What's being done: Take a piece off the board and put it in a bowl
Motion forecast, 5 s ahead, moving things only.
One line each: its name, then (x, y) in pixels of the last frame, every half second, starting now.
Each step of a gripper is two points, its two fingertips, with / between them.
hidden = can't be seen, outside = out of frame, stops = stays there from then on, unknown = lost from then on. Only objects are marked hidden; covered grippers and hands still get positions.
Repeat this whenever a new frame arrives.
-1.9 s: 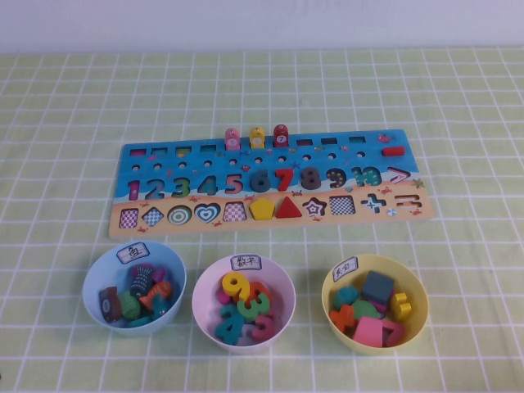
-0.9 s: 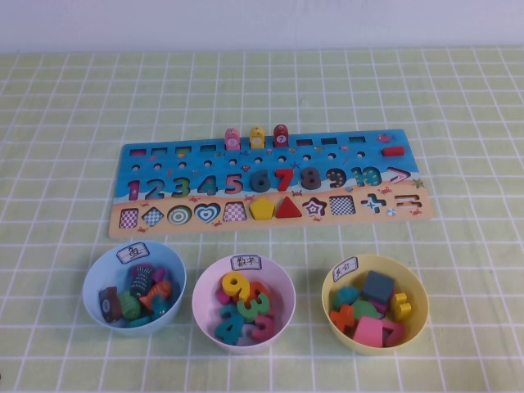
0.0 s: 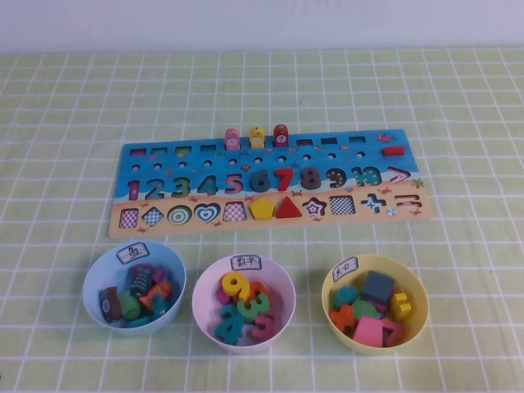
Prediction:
brown number 8 piece: (310, 178) (310, 178) (310, 178) (310, 178) (310, 178) (310, 178) (310, 178) (310, 178) (311, 178) (312, 168) (308, 155)
robot's right gripper: outside outside outside (481, 202)/(481, 202) (369, 177)/(369, 177) (336, 181)/(336, 181) (302, 183)/(325, 168) (302, 183)/(329, 172) (305, 182)/(326, 173) (306, 179)/(321, 173) (305, 147)/(320, 141)

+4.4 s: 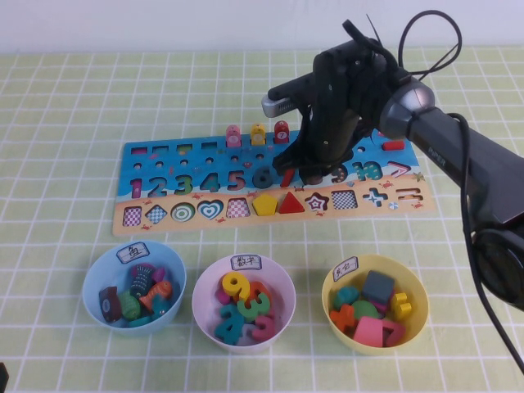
brown number 8 piece: (312, 174) (312, 147) (293, 184) (276, 242) (258, 296) (259, 298) (258, 301) stops
robot's right gripper: (307, 179)/(321, 173) (306, 151)/(321, 144) (270, 140)/(285, 133) (275, 247)/(289, 232) (259, 303)/(272, 288) (245, 308)/(270, 276) (233, 239)/(234, 238) (253, 202)/(253, 202) (359, 187)/(359, 187) (471, 322)/(471, 322) (476, 290)/(476, 290)

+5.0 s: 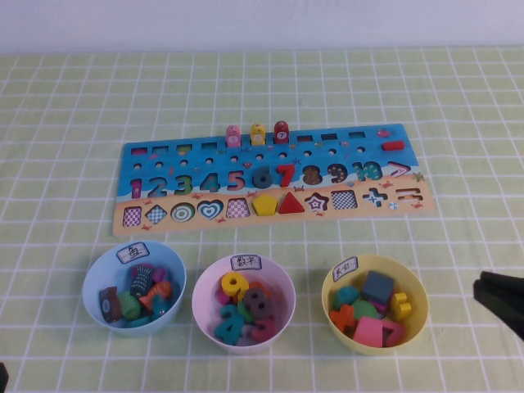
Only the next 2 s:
robot's right gripper: (476, 290)/(476, 290) outside outside outside outside

